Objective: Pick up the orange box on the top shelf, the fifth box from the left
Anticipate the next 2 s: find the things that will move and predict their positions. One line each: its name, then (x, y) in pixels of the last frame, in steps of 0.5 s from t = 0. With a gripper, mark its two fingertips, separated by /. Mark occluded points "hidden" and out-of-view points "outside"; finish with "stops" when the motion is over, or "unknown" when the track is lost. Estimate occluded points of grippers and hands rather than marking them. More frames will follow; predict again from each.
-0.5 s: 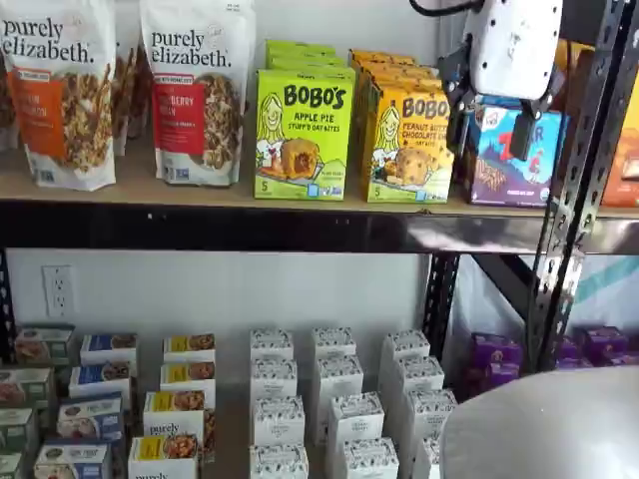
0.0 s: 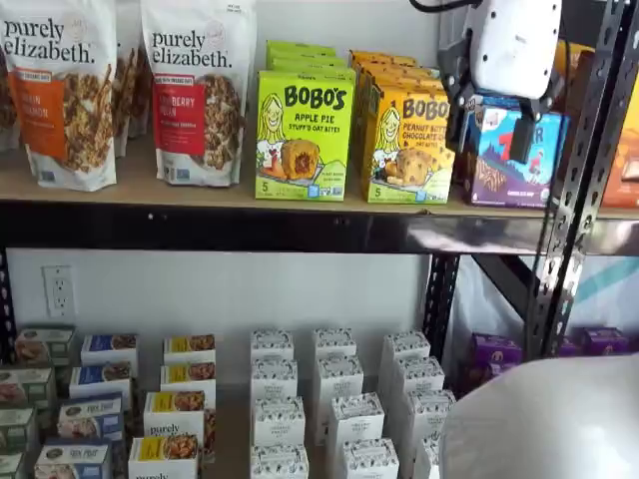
robot gripper: (455, 151)/(518, 161) (445, 146)/(509, 151) (425, 132)/(486, 135) (420, 121)/(479, 120) (412, 108)/(470, 110)

